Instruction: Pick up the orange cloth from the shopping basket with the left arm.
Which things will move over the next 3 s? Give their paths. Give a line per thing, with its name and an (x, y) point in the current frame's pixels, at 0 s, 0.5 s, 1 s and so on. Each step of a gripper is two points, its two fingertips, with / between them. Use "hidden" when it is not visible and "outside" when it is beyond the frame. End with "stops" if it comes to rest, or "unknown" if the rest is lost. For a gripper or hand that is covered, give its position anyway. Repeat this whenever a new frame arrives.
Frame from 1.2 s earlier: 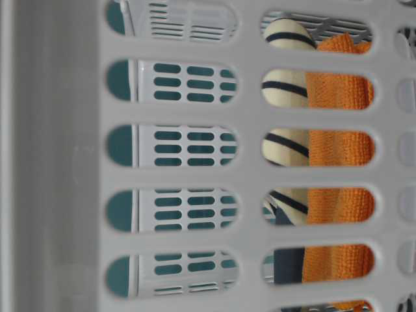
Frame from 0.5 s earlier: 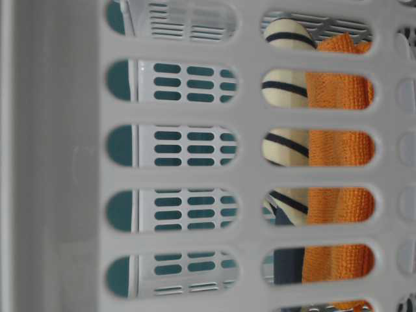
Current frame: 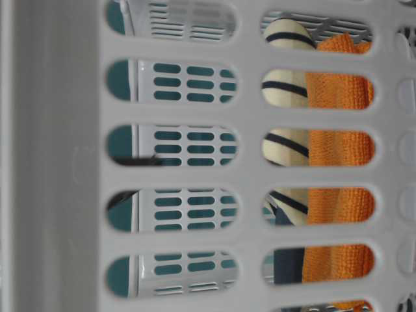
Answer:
orange cloth: (341, 173) (341, 173) (344, 172) (345, 166) (261, 164) (142, 170) hidden
black robot gripper: (164, 169)/(155, 166) (265, 162)/(250, 161) (359, 172)/(339, 171) (384, 170)/(370, 171) (288, 168)/(282, 167) (164, 171)/(157, 170) outside

